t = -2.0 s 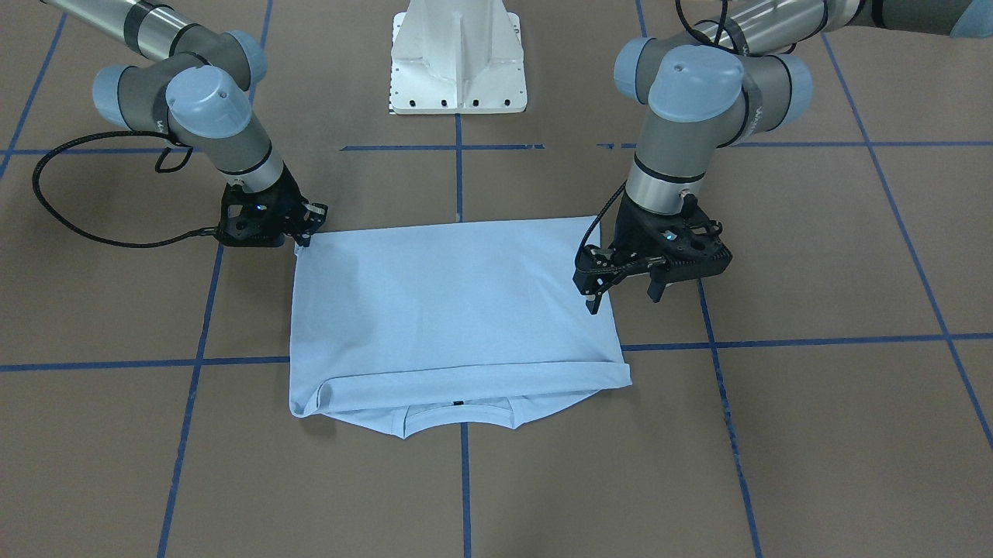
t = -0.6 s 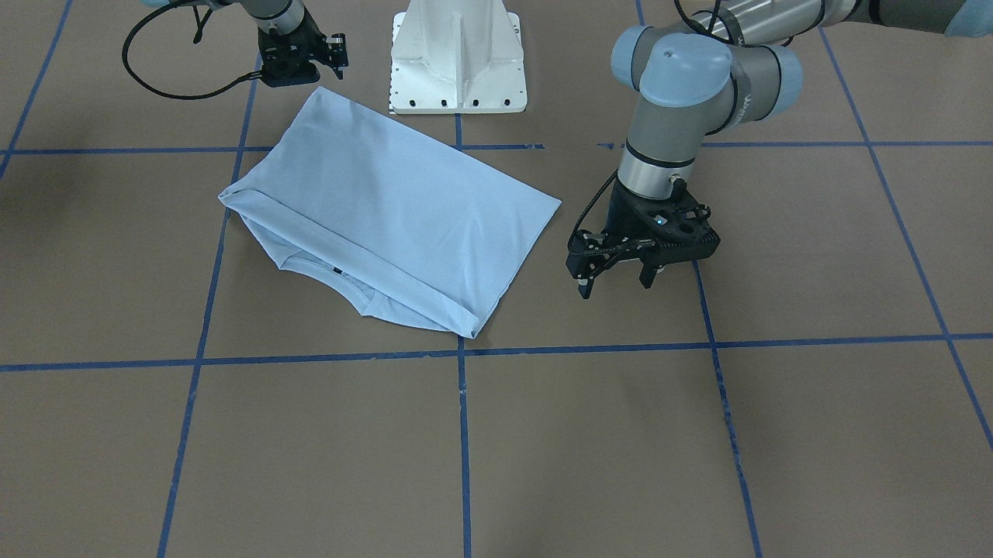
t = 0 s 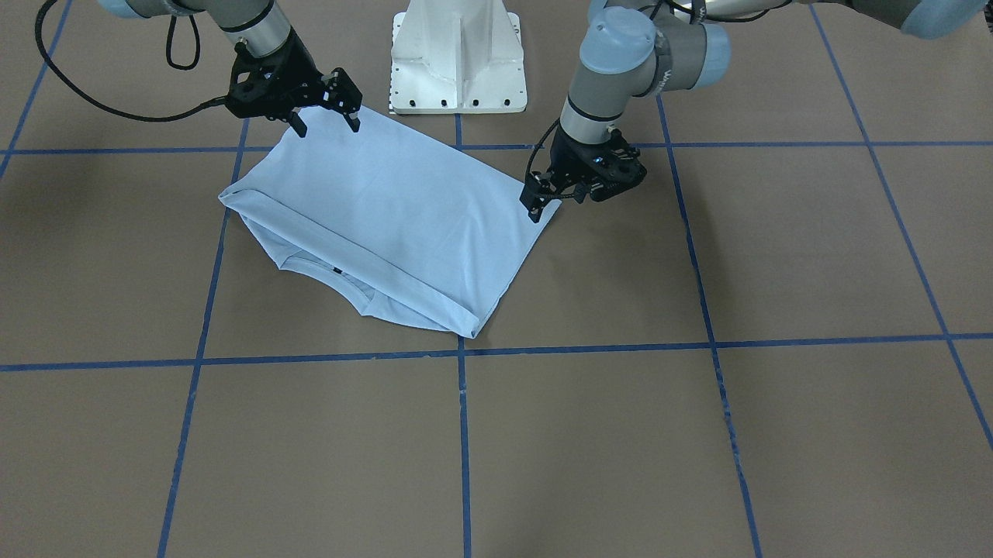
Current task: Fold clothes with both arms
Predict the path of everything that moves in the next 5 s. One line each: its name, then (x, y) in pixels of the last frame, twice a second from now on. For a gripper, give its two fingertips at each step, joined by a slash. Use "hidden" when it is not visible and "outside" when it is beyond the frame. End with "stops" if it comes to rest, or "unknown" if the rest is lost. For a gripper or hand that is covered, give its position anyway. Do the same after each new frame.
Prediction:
light blue shirt: (393, 215) (393, 215) (393, 215) (397, 220) (425, 247) (454, 274) (481, 301) (486, 318) (489, 329) stops
robot's left gripper: (577, 206)/(536, 223) (555, 184)/(522, 203) (559, 191)/(532, 208) (547, 203)/(545, 204) (557, 220)/(557, 220) (598, 298)/(598, 298) (616, 392)/(616, 392) (597, 452)/(597, 452) (633, 461)/(604, 469) (687, 407)/(632, 416) (700, 337)/(646, 342)
robot's right gripper: (357, 129)/(308, 134) (352, 144)/(302, 150) (351, 146)/(301, 151) (350, 146)/(300, 151) (348, 147)/(298, 151) (347, 147)/(297, 152) (344, 151)/(294, 155) (343, 152)/(293, 156) (345, 167)/(294, 171) (375, 192)/(321, 202) (418, 213)/(364, 227)

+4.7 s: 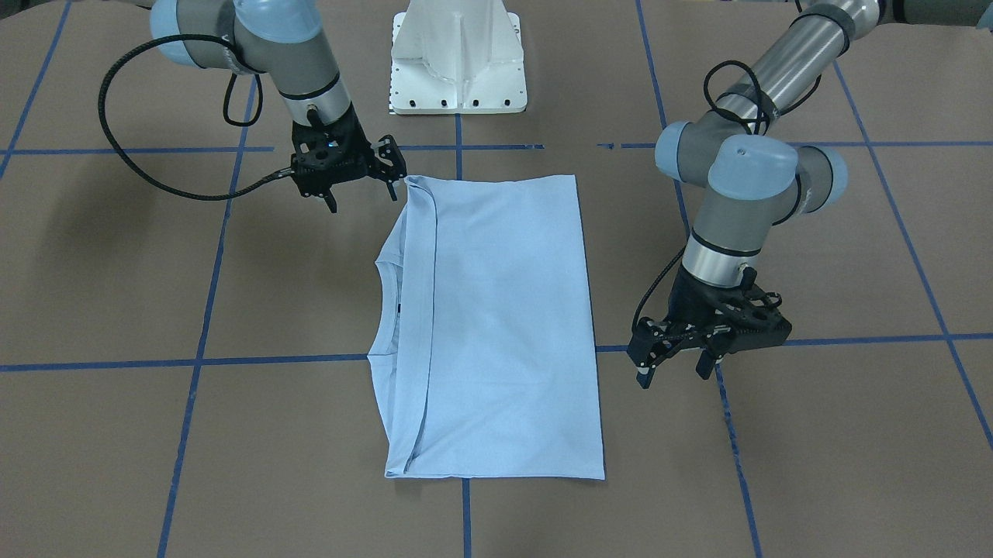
robot's left gripper: (698, 379)/(643, 387) (696, 322)/(642, 326) (682, 310)/(630, 313) (677, 307)/(625, 310) (675, 307)/(624, 310) (672, 306)/(621, 309) (668, 304)/(617, 307) (658, 299)/(608, 303) (651, 296)/(602, 299) stops
robot's right gripper: (392, 199)/(337, 210) (429, 221)/(377, 236) (442, 224)/(394, 239) (439, 220)/(392, 233) (439, 217)/(392, 231) (442, 214)/(396, 228) (440, 212)/(395, 225) (431, 207)/(386, 220) (421, 197)/(376, 209) (418, 201)/(375, 212) (431, 199)/(400, 209)

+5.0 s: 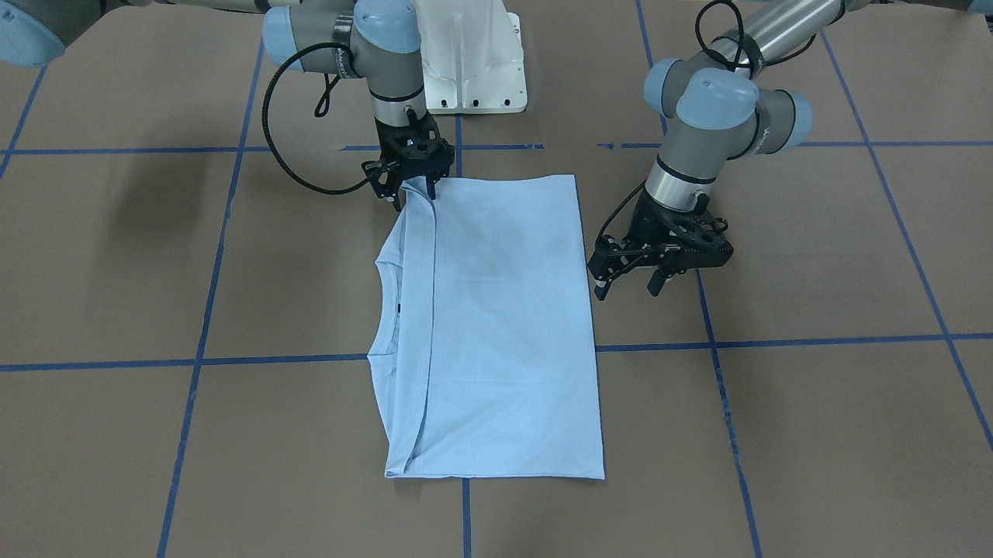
robot's right gripper: (430, 199)/(399, 210) (430, 199)/(413, 206) (429, 197)/(413, 203) (419, 196)/(418, 196) (409, 188)/(409, 188) (389, 192)/(388, 192) (370, 207)/(365, 207) (373, 209)/(336, 209) (404, 230)/(351, 231) (405, 243)/(352, 245) (402, 246)/(349, 248)

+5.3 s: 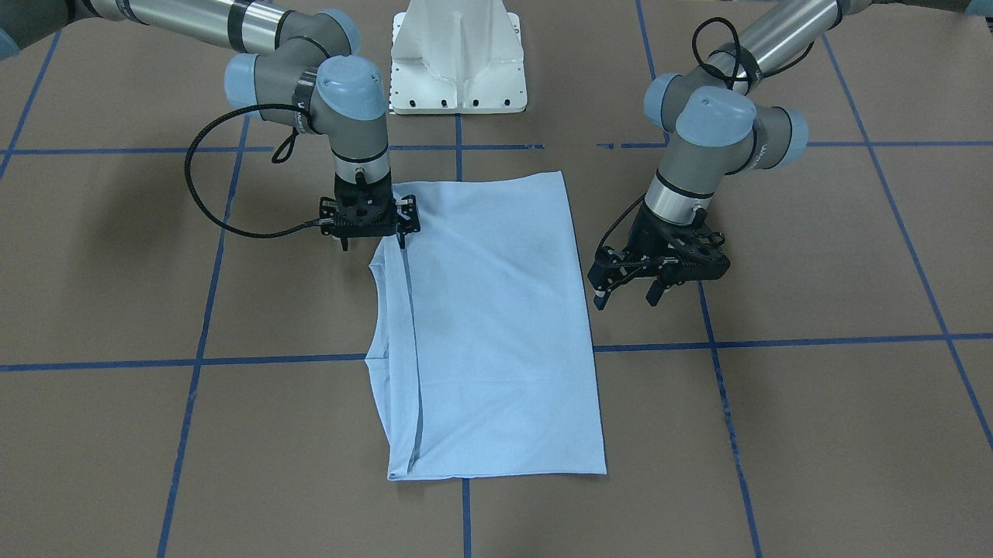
robot's left gripper: (648, 305)/(599, 308) (647, 305)/(599, 307) (644, 305)/(595, 307) (642, 304)/(593, 307) (643, 304)/(594, 307) (646, 304)/(597, 307) (645, 304)/(597, 307) (645, 304)/(597, 307) (643, 305)/(595, 307) (641, 304)/(593, 306) (627, 273)/(585, 281)
robot's right gripper: (400, 247)/(348, 249) (395, 249)/(343, 252) (370, 262)/(316, 266) (354, 276)/(297, 281) (379, 282)/(325, 301) (406, 281)/(358, 303) (407, 283)/(360, 305) (397, 286)/(349, 308) (377, 297)/(327, 318) (366, 300)/(314, 321) (371, 260)/(317, 282)

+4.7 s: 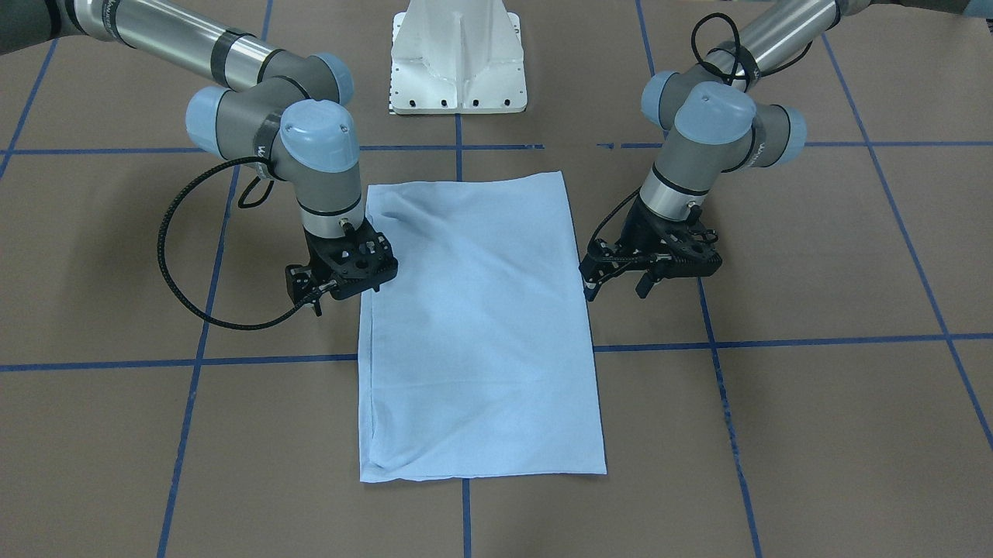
robot's left gripper: (637, 297)/(590, 300) (621, 248)/(579, 259) (582, 186)/(544, 202) (569, 169)/(535, 185) (569, 171)/(539, 185) (570, 173)/(541, 187) (565, 174)/(540, 187) (564, 175)/(540, 186) (554, 179)/(545, 183) (548, 178)/(546, 178) (544, 164)/(543, 164)
robot's right gripper: (372, 290)/(319, 312) (364, 244)/(310, 265) (373, 209)/(316, 223) (383, 198)/(327, 211) (382, 198)/(327, 211) (382, 199)/(326, 212) (381, 200)/(326, 212) (381, 200)/(326, 212) (381, 200)/(326, 213) (382, 198)/(327, 210) (409, 181)/(357, 183)

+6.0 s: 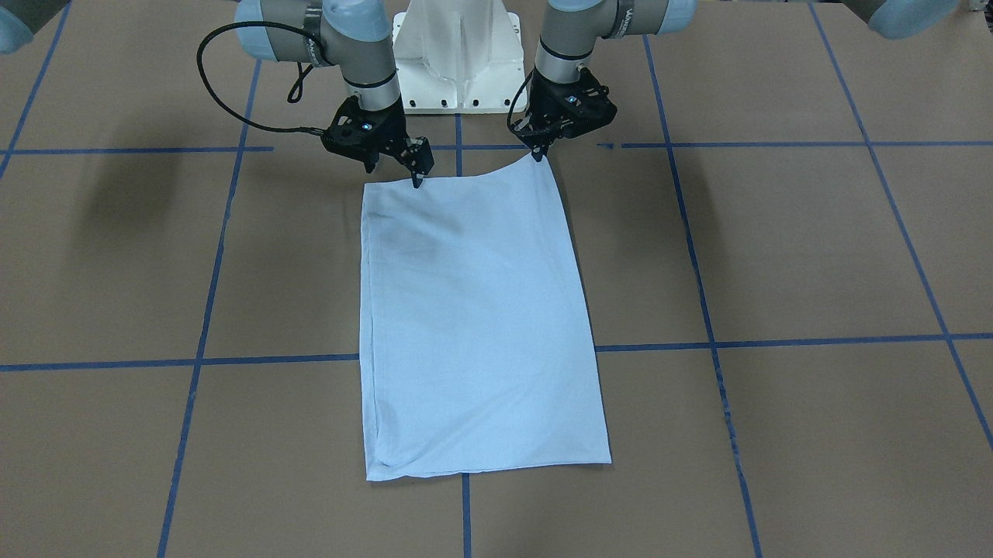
robot's right gripper: (417, 186)/(373, 173) (419, 189)/(375, 175) (421, 192)/(379, 177) (421, 203)/(382, 184) (422, 203)/(382, 184) (418, 202)/(379, 182) (419, 195)/(381, 175) (419, 191)/(382, 171) (417, 189)/(389, 175) (406, 188)/(403, 186) (410, 182)/(409, 182)

